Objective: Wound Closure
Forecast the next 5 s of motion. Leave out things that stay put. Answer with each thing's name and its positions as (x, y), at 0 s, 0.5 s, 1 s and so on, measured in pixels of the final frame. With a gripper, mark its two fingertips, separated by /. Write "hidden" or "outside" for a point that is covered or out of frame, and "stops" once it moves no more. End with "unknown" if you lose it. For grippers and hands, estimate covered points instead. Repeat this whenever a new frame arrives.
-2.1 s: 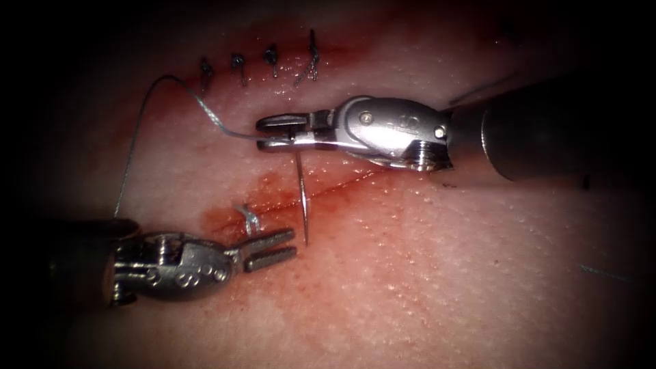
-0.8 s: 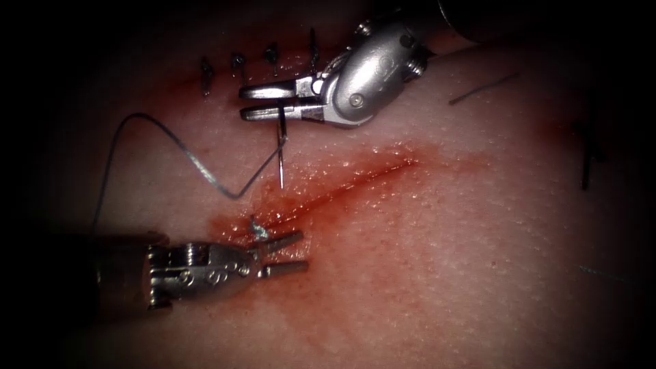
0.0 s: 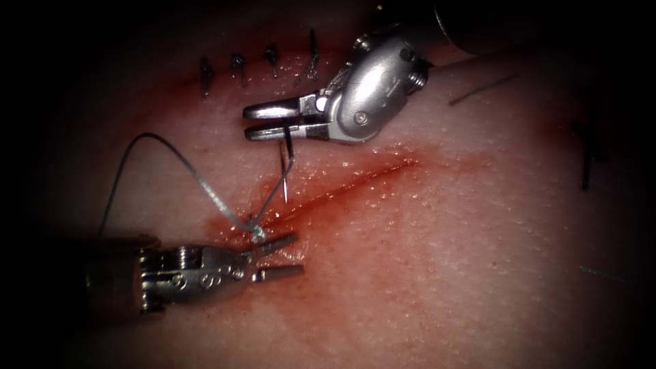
curved metal suture needle: (287, 159) (289, 155) (288, 157) (288, 160) (288, 166) (290, 191) (295, 212) (302, 197) (297, 179) (278, 175) (271, 184)
blue-grey suture thread: (176, 172) (179, 178) (181, 186) (183, 193) (185, 202) (196, 233) (209, 261) (203, 214) (196, 187) (167, 165) (152, 153)
left gripper: (295, 237)/(303, 270) (295, 239)/(303, 271) (296, 240)/(303, 271) (297, 240)/(303, 271) (297, 241)/(303, 272) (297, 241)/(304, 273) (298, 240)/(306, 274) (310, 248)/(315, 277) (311, 244)/(317, 280) (305, 248)/(309, 283) (302, 261)/(304, 290)
right gripper: (244, 112)/(245, 133) (246, 109)/(247, 129) (246, 113)/(247, 133) (246, 117)/(247, 136) (247, 125)/(248, 144) (249, 151)/(250, 168) (253, 174)/(255, 192) (261, 163)/(262, 182) (258, 149)/(259, 169) (232, 140)/(234, 161) (222, 149)/(224, 169)

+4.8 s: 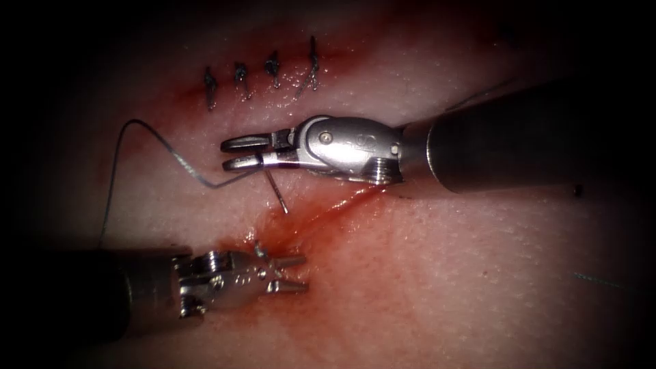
curved metal suture needle: (272, 181) (270, 189) (280, 218) (283, 222) (285, 225) (288, 224) (291, 222) (293, 219) (291, 215) (290, 211) (296, 244)
blue-grey suture thread: (157, 160) (144, 141) (166, 128) (164, 135) (162, 142) (164, 142) (166, 140) (170, 135) (177, 126) (184, 118) (195, 138)
left gripper: (305, 259)/(308, 287) (296, 264)/(299, 294) (288, 266)/(292, 296) (273, 273)/(277, 299) (257, 279)/(262, 303) (269, 270)/(274, 300) (286, 257)/(292, 296) (298, 249)/(304, 289) (300, 250)/(305, 275) (301, 250)/(305, 261) (299, 263)/(302, 278)
right gripper: (221, 146)/(223, 165) (223, 155)/(224, 175) (244, 201)/(247, 215) (274, 177)/(284, 200) (304, 152)/(322, 185) (312, 149)/(332, 189) (314, 151)/(335, 196) (315, 153)/(337, 202) (315, 155)/(336, 204) (314, 158)/(335, 207) (314, 161)/(334, 211)

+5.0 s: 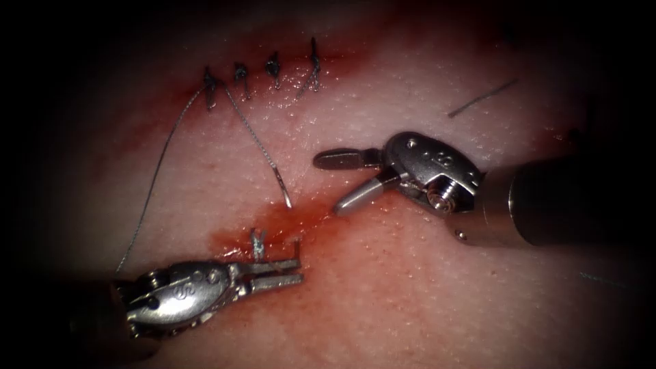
curved metal suture needle: (296, 244) (303, 277) (300, 263) (257, 162) (271, 167) (283, 181) (291, 190) (298, 199) (309, 198) (319, 202) (322, 220)
blue-grey suture thread: (195, 138) (193, 169) (190, 186) (222, 169) (231, 186) (230, 192) (229, 192) (228, 193) (232, 191) (234, 192) (226, 202)
left gripper: (299, 263)/(302, 278) (298, 322)/(299, 336) (296, 326)/(298, 346) (267, 235)/(274, 256) (299, 242)/(308, 261) (316, 255)/(325, 273) (326, 262)/(334, 279) (336, 269)/(343, 285) (296, 270)/(302, 284) (269, 262)/(272, 274) (285, 223)/(288, 233)
right gripper: (314, 161)/(334, 211) (316, 174)/(337, 220) (326, 182)/(344, 227) (344, 181)/(356, 212) (339, 174)/(346, 197) (318, 182)/(322, 200) (294, 193)/(296, 207) (271, 205)/(270, 213) (274, 178)/(275, 189) (277, 158)/(279, 173) (276, 166)/(280, 184)

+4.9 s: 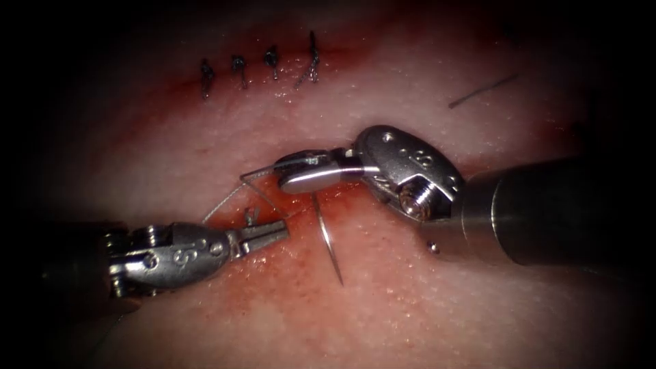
curved metal suture needle: (322, 220) (323, 217) (318, 210) (304, 194) (281, 172) (283, 159) (290, 153) (293, 142) (293, 158) (294, 176) (295, 190)
blue-grey suture thread: (228, 201) (222, 207) (215, 213) (212, 216) (213, 218) (215, 219) (215, 217) (214, 217) stops
left gripper: (285, 223)/(288, 234) (286, 221)/(287, 229) (287, 216)/(286, 224) (288, 215)/(285, 223) (288, 220)/(284, 231) (289, 224)/(284, 236) (290, 225)/(285, 238) (290, 226)/(286, 239) (288, 225)/(285, 238) (286, 224)/(282, 241) (282, 222)/(278, 246)
right gripper: (276, 167)/(280, 184) (277, 164)/(281, 183) (274, 158)/(278, 177) (263, 145)/(265, 163) (245, 125)/(245, 144) (251, 114)/(251, 133) (261, 109)/(261, 128) (264, 95)/(263, 114) (267, 107)/(265, 126) (269, 127)/(267, 146) (269, 144)/(267, 164)

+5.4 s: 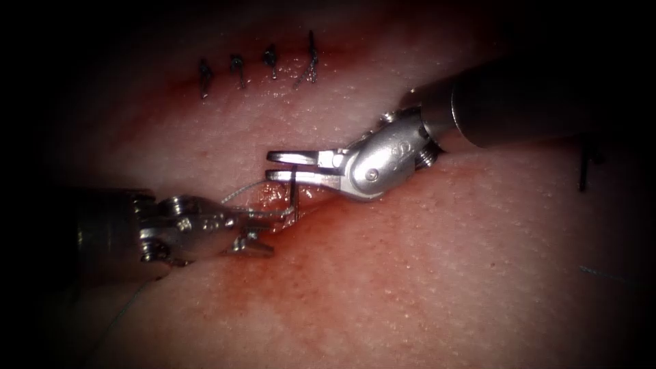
curved metal suture needle: (295, 197) (293, 195) (288, 195) (286, 194) (288, 194) (291, 193) (286, 200) (287, 208) (289, 211) (291, 214) (293, 219)
blue-grey suture thread: (209, 221) (207, 223) (206, 225) (206, 223) (209, 220) (211, 216) (209, 215) (206, 217) (209, 212) (212, 208) (214, 206)
left gripper: (278, 218)/(274, 252) (296, 268)/(298, 279) (306, 279)/(309, 290) (304, 279)/(306, 289) (304, 278)/(306, 288) (304, 278)/(306, 287) (300, 281)/(302, 291) (288, 286)/(290, 296) (287, 288)/(289, 298) (277, 282)/(280, 300) (264, 275)/(269, 302)
right gripper: (268, 156)/(265, 175) (264, 158)/(263, 177) (257, 158)/(256, 178) (255, 154)/(254, 173) (257, 150)/(256, 169) (258, 145)/(258, 164) (248, 143)/(249, 164) (252, 154)/(254, 171) (256, 168)/(259, 181) (262, 174)/(270, 193) (270, 177)/(284, 204)

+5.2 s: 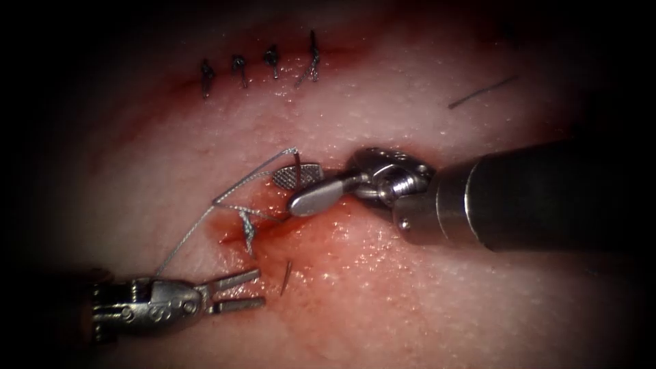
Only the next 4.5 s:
curved metal suture needle: (294, 220) (292, 198) (290, 195) (297, 221) (289, 287) (268, 334) (250, 354) (228, 333) (167, 297) (102, 282)
blue-grey suture thread: (215, 205) (217, 203) (214, 205) (212, 221) (210, 221) (203, 229) (199, 236) (199, 238) (210, 266) (203, 228)
left gripper: (259, 273)/(264, 302) (280, 242)/(292, 289) (291, 241)/(294, 263) (291, 261)/(293, 277) (287, 291)/(287, 306) outside outside outside outside outside
right gripper: (273, 178)/(289, 209) (317, 149)/(334, 180) (318, 154)/(334, 189) (337, 150)/(351, 204) (322, 197)/(337, 261) (298, 225)/(314, 282) (279, 239)/(291, 276) (276, 243)/(277, 254) (284, 336)/(286, 348) (279, 277)/(294, 344)

